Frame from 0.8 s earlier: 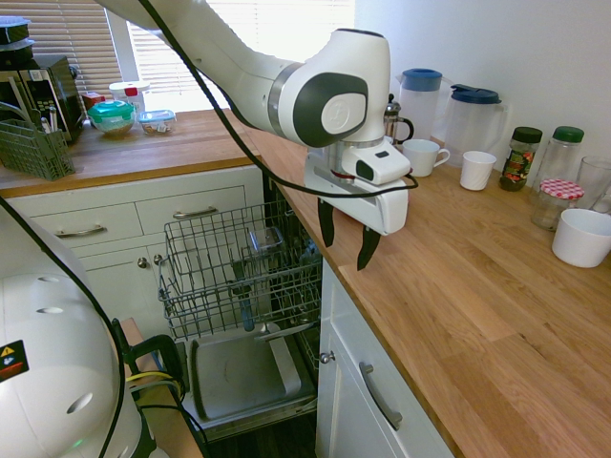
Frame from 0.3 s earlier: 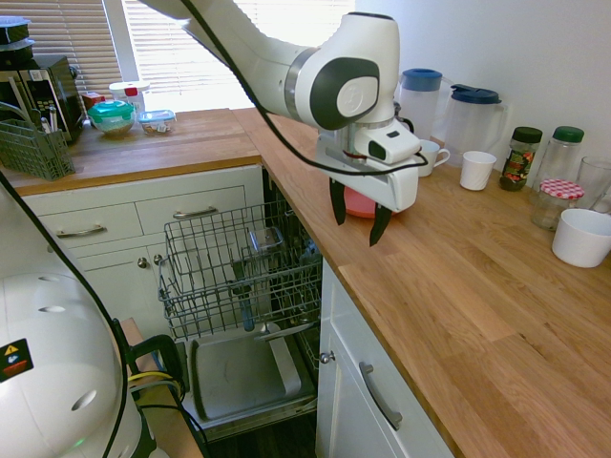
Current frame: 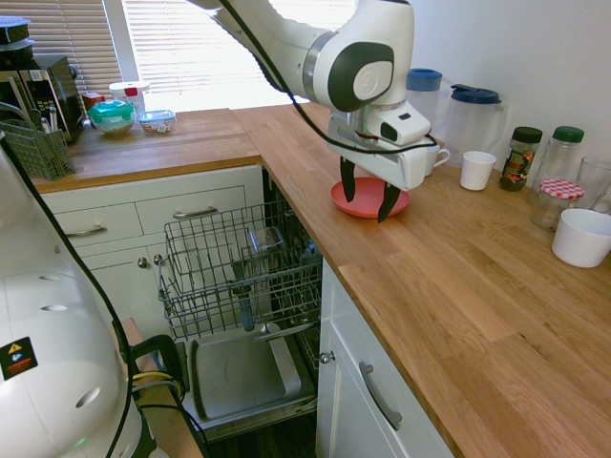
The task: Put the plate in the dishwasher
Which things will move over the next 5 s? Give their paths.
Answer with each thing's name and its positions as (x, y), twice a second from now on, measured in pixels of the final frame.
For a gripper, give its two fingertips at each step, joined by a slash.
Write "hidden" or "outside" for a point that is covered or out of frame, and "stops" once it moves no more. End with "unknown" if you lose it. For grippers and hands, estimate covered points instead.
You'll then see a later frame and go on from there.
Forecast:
red plate: (369, 198) (369, 198) (369, 198) (369, 198) (369, 198) (368, 196) (373, 194) (371, 170) (323, 149) (276, 161) (261, 174)
gripper: (383, 218)/(354, 199) (389, 205)/(366, 183) (388, 213)/(372, 189) (392, 218)/(378, 194) (396, 219)/(383, 198) (393, 217)/(386, 206) (392, 213)/(391, 211) (403, 173)/(403, 173) (342, 119)/(342, 119) (285, 135)/(285, 135) (276, 138)/(276, 138)

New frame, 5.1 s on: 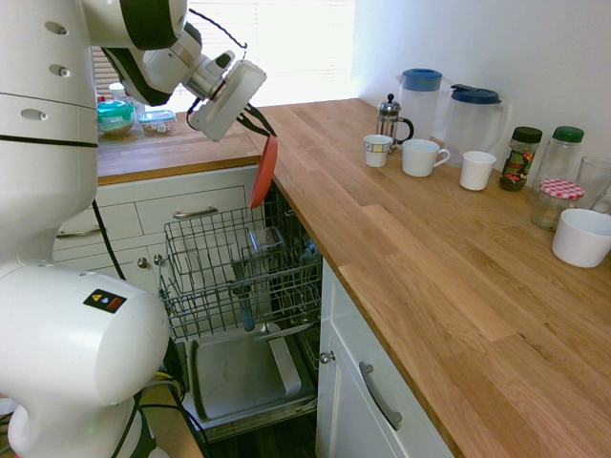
red plate: (264, 172) (240, 188) (230, 206) (226, 220) (224, 227) (222, 227) (223, 235) (213, 244) (214, 252) stops
gripper: (270, 134)/(270, 134) (240, 153)/(240, 153) (222, 174)/(222, 174) (225, 187)/(225, 187) (223, 195)/(223, 195) (220, 194)/(220, 194) (222, 202)/(222, 202) (217, 211)/(217, 211) (222, 219)/(222, 219) (221, 220)/(221, 220) (222, 220)/(218, 225)

